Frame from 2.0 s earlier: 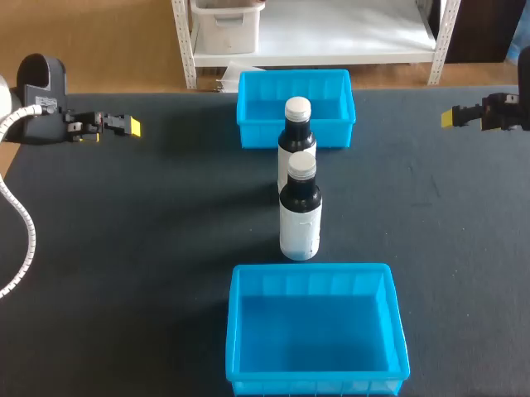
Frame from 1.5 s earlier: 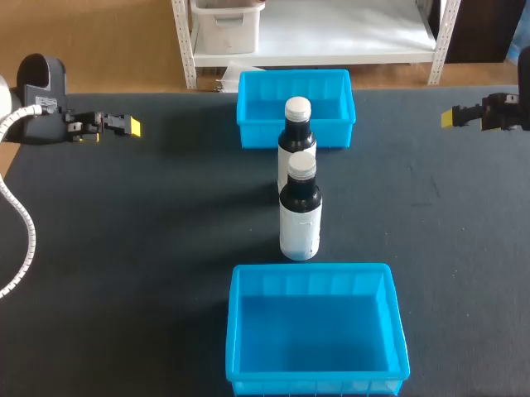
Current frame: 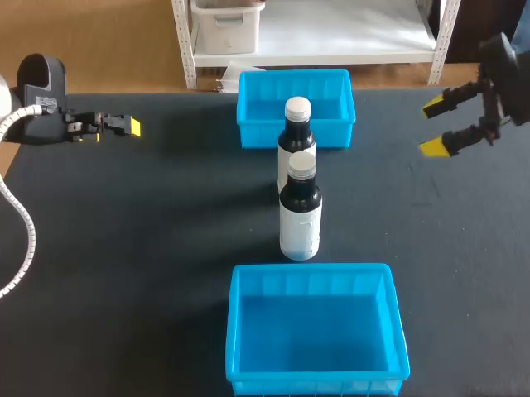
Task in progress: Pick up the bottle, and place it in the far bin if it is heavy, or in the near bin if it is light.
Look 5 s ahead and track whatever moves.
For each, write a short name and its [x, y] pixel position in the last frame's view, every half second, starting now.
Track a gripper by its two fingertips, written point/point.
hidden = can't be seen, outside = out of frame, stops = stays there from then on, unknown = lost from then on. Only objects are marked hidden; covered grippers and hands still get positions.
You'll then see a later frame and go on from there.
dark bottle with white cap and label: [301, 208] [301, 208] [301, 208] [301, 208] [301, 208] [301, 208] [304, 206] [316, 188] [343, 169] [372, 149] [376, 156]
robot's right gripper: [423, 149]/[424, 115] [378, 178]/[383, 137] [336, 204]/[337, 161] [309, 209]/[307, 169] [296, 212]/[295, 172] [294, 204]/[294, 175] [294, 196]/[294, 179] [304, 176]/[306, 159] [348, 145]/[352, 129] [375, 125]/[379, 108] [388, 125]/[384, 105]

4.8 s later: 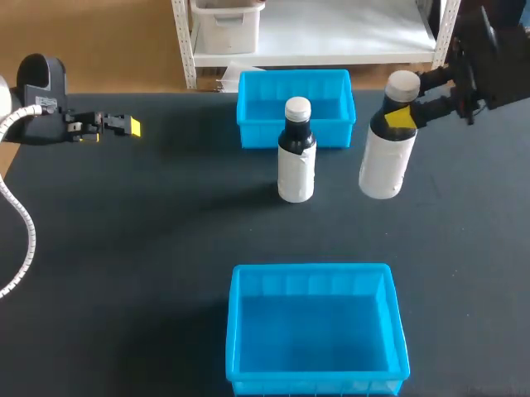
dark bottle with white cap and label: [390, 137] [354, 184] [318, 232] [293, 270] [284, 289] [280, 294] stops
robot's right gripper: [388, 119]/[388, 101] [363, 155]/[352, 133] [319, 216]/[303, 193] [290, 260]/[275, 237] [281, 282]/[266, 260] [277, 285]/[263, 264] [287, 296]/[258, 253] [320, 252]/[301, 209] [353, 178]/[351, 143] [330, 149]/[329, 117] [305, 143]/[302, 113]

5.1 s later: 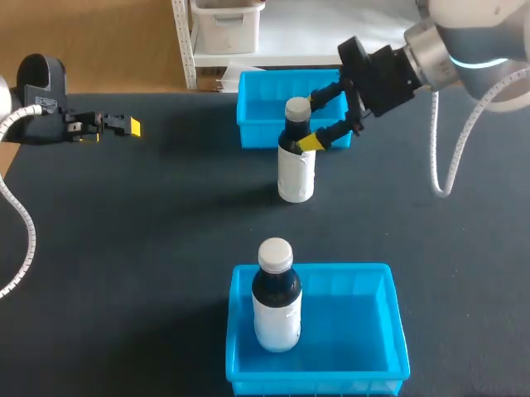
dark bottle with white cap and label: [296, 151] [296, 151] [304, 145] [344, 127] [388, 121] [406, 147] [393, 191] [372, 241] [359, 267] [350, 282] [348, 288]
robot's right gripper: [300, 146]/[298, 115] [291, 139]/[290, 119] [295, 132]/[294, 118] [339, 107]/[340, 93] [390, 100]/[388, 83] [415, 132]/[403, 111] [402, 176]/[384, 154] [381, 229]/[359, 207] [367, 256]/[345, 235] [356, 274]/[334, 254] [354, 278]/[333, 258]

